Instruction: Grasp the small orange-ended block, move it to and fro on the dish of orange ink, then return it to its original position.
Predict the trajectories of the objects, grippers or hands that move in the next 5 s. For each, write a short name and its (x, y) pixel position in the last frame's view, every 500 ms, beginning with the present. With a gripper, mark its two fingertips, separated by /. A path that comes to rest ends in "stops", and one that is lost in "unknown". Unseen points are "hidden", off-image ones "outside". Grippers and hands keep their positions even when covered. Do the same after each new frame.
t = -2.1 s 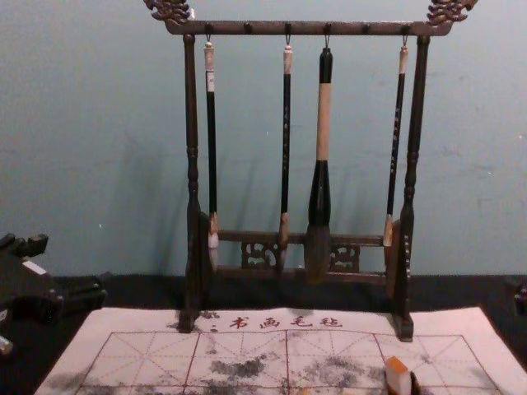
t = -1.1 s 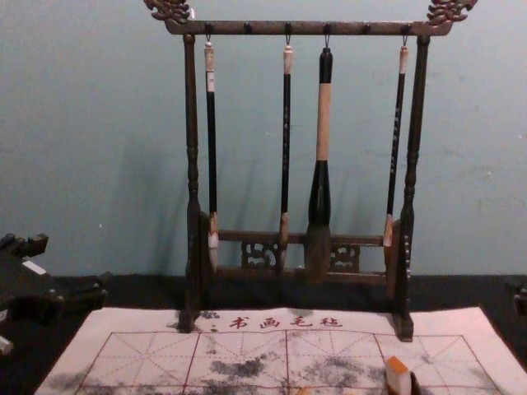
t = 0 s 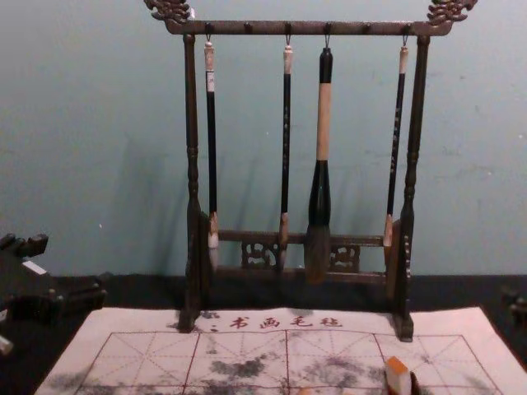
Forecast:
small orange-ended block: (398, 385) (398, 385) (398, 385) (398, 385) (398, 385) (398, 385) (399, 385) (403, 382) (405, 368) (412, 310) (368, 313)
robot's right gripper: (508, 291)/outside (482, 361)/outside outside/(484, 358) outside/(439, 351) outside/(420, 340) outside/(421, 341) (376, 385)/(410, 350) (392, 374)/(402, 364) (395, 362)/(403, 354) (405, 289)/(414, 283) (357, 271)/(364, 267)

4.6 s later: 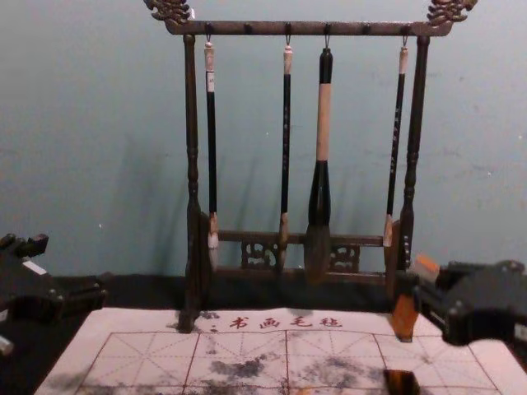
small orange-ended block: (413, 298) (357, 317) (306, 339) (291, 366) (287, 376) (292, 378) (300, 382) (307, 387) (297, 392) (282, 393) (277, 388)
robot's right gripper: (405, 276)/(414, 271) (342, 279)/(349, 274) (294, 321)/(301, 315) (277, 355)/(284, 348) (275, 362)/(282, 355) (280, 366)/(287, 359) (295, 371)/(302, 364) (297, 385)/(304, 378) (283, 392)/(290, 384) outside/(273, 390) (263, 377)/(269, 369)

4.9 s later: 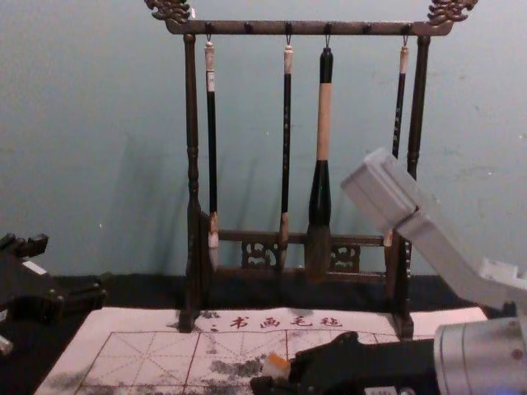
small orange-ended block: (273, 388) (295, 384) (317, 380) (324, 391) (305, 393) (283, 392) (285, 385) (301, 383) (312, 388) (301, 393) (281, 393)
robot's right gripper: (260, 383)/(266, 375) (286, 367)/(292, 360) (311, 364)/(317, 356) outside/(321, 387) outside/(299, 393) outside/(277, 387) (273, 378)/(278, 371) (296, 371)/(301, 363) (305, 387)/(310, 379) outside/(295, 390) outside/(274, 389)

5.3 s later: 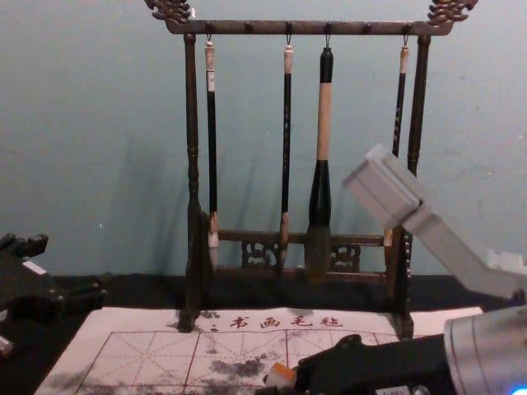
small orange-ended block: (275, 393) (286, 388) (298, 384) (307, 362) (330, 312) (411, 338) (432, 342) (424, 351) (416, 360) (408, 370) (404, 376)
robot's right gripper: (265, 393)/(270, 386) (276, 384)/(281, 376) (292, 377)/(297, 369) (296, 351)/(301, 344) (322, 302)/(328, 296) (403, 327)/(408, 321) (424, 331)/(429, 325) (414, 337)/(420, 331) (407, 345)/(413, 340) (400, 360)/(406, 355) (396, 369)/(402, 363)

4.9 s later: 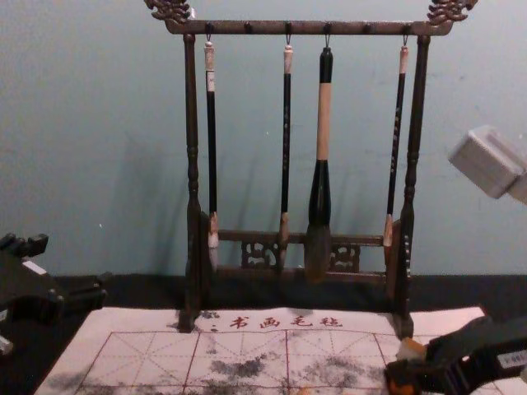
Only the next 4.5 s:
small orange-ended block: (404, 376) (404, 376) (399, 380) (402, 383) (415, 386) stops
robot's right gripper: (397, 369)/(402, 362) (396, 369)/(402, 363) (386, 377)/(406, 356) (377, 387)/(415, 347) (373, 376)/(415, 334) (398, 220)/(453, 190) (449, 268)/(514, 242) (452, 282)/(517, 256) stops

